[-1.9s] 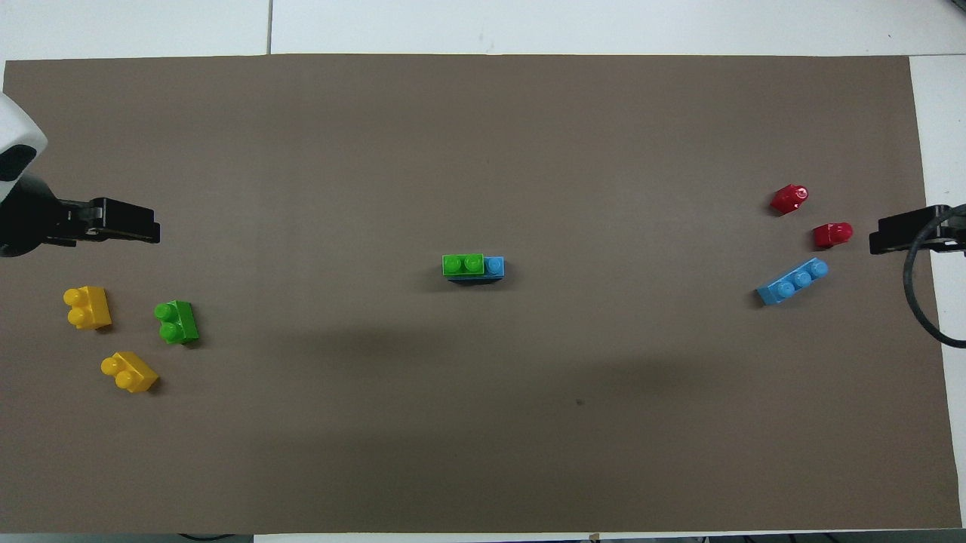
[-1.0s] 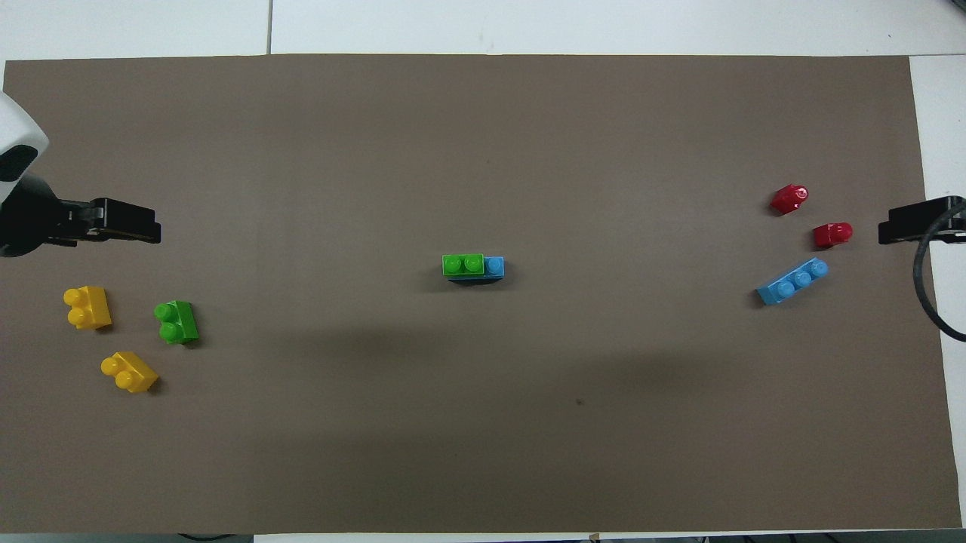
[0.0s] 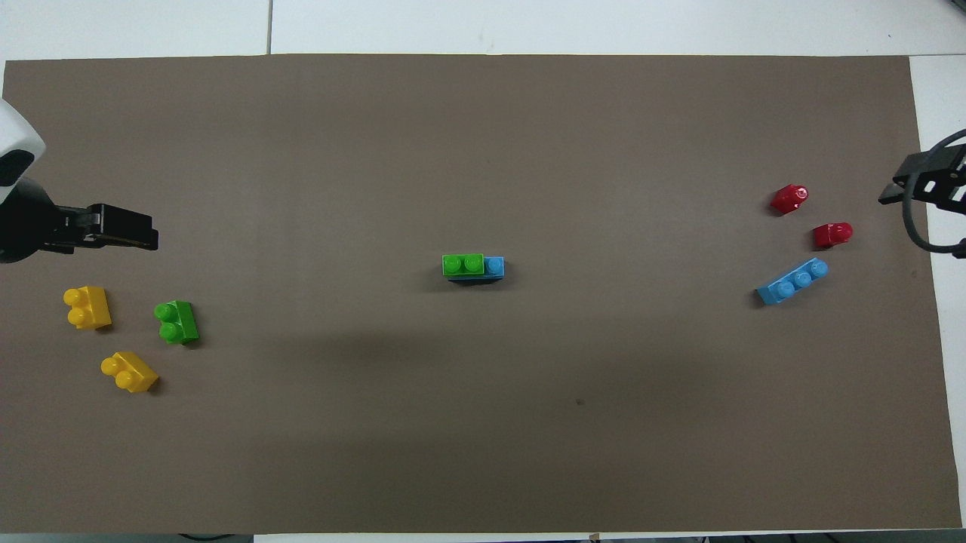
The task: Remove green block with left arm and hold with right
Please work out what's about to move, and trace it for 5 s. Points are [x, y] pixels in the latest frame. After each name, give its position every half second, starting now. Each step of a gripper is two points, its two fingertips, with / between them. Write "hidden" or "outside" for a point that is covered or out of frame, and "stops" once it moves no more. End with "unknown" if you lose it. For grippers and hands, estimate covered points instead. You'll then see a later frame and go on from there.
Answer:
robot's left gripper: [148, 239]/[68, 244] [150, 233]/[72, 252] [245, 248]/[180, 295] [308, 263]/[261, 327] [361, 267]/[338, 338] [409, 259]/[403, 327] [426, 252]/[426, 315] [433, 249]/[438, 308] [440, 251]/[447, 309] [450, 255]/[459, 310] [451, 252]/[462, 306]
robot's right gripper: [946, 250]/[882, 194] [857, 287]/[828, 211] [793, 289]/[784, 210] [725, 297]/[718, 225] [654, 277]/[647, 212] [601, 243]/[596, 187] [555, 248]/[550, 188] [493, 269]/[492, 213] [482, 294]/[479, 240] [491, 303]/[487, 250] [500, 299]/[497, 248]

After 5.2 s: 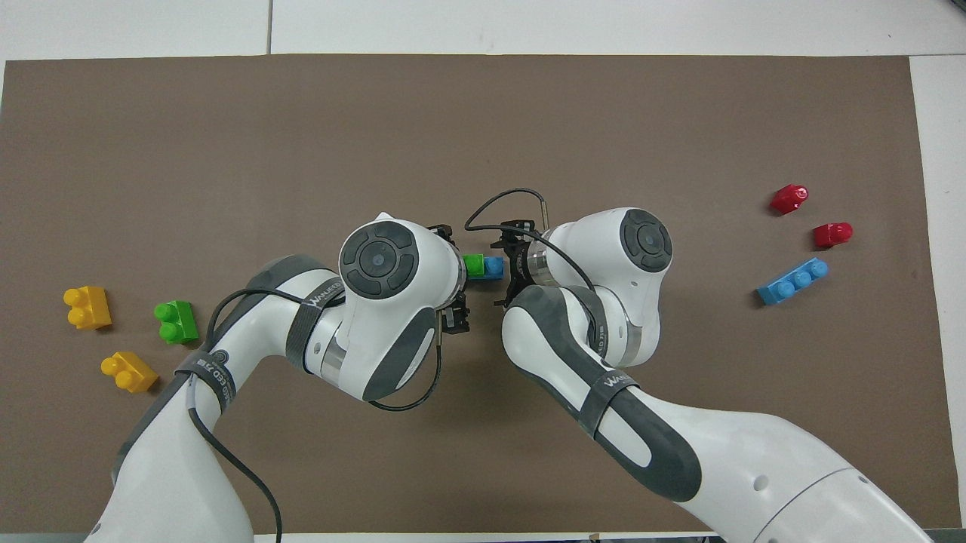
green block: [463, 265] [463, 265] [463, 265] [464, 264] [466, 263] [466, 262] [466, 262] [461, 257] [388, 246] [367, 243] [204, 245]
long blue block: [474, 268] [474, 268] [474, 268] [474, 267] [474, 265] [474, 264] [474, 264] [473, 263] [491, 235] [517, 221] [756, 225]
robot's left gripper: [455, 252]/[465, 306] [456, 253]/[467, 306] [456, 252]/[467, 305] [456, 251]/[467, 304] [456, 251]/[467, 304] [457, 252]/[464, 283] [457, 254]/[462, 274] [434, 240]/[440, 262] [384, 235]/[385, 258] [297, 220]/[290, 242] [204, 230]/[190, 248]
robot's right gripper: [502, 298]/[499, 247] [504, 297]/[501, 245] [502, 297]/[499, 245] [497, 278]/[497, 253] [498, 272]/[497, 253] [497, 273]/[497, 253] [497, 273]/[497, 254] [498, 269]/[498, 249] [510, 249]/[510, 229] [668, 201]/[665, 178] [780, 233]/[775, 211]

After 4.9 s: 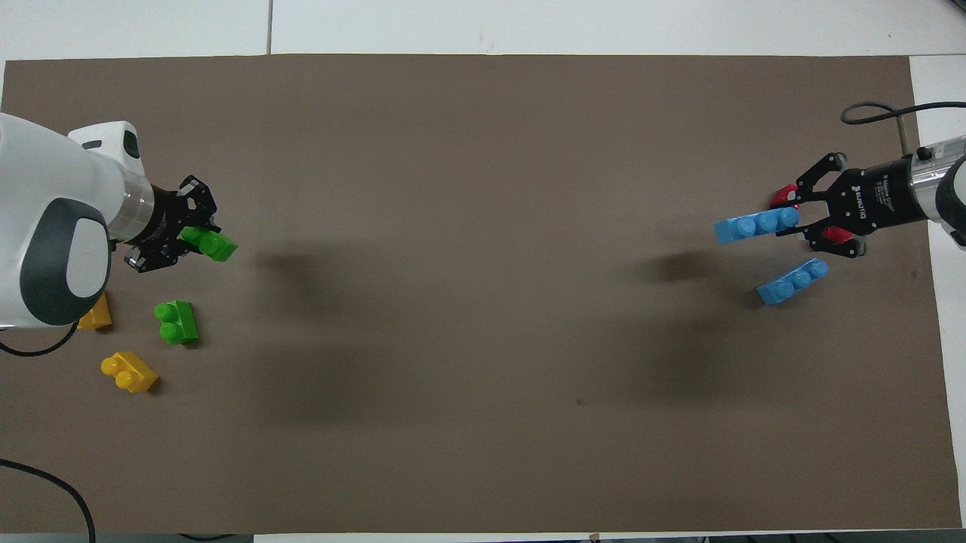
green block: [208, 243] [181, 255] [198, 262] [194, 260] [190, 258] stops
robot's left gripper: [215, 227]/[201, 245] [182, 240]/[169, 258] [198, 246]/[187, 263] [193, 245]/[183, 262] [189, 242]/[180, 259] [196, 237]/[180, 269] [192, 224]/[166, 271] [162, 212]/[129, 264] [137, 208]/[76, 247] [127, 227]/[46, 236] [134, 235]/[51, 231]
robot's right gripper: [774, 229]/[769, 207] [777, 232]/[772, 212] [761, 223]/[757, 204] [772, 234]/[768, 214] [765, 236]/[762, 217] [765, 237]/[761, 216] [784, 241]/[774, 187] [851, 221]/[833, 159] [942, 209]/[889, 156] [949, 220]/[863, 207] [935, 234]/[846, 230]

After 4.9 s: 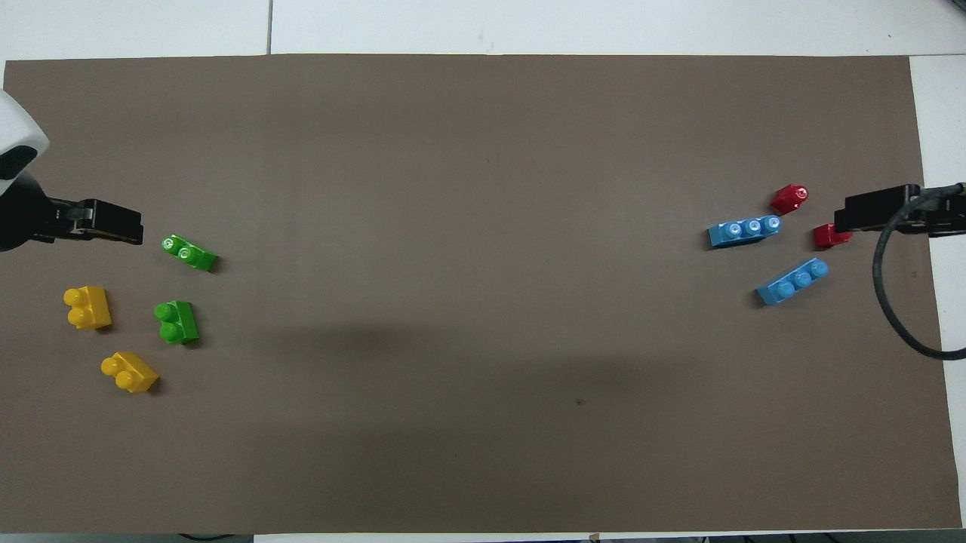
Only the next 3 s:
robot's right gripper: [930, 228]/[842, 224] [957, 244]/[863, 241] [960, 249]/[867, 246] stops

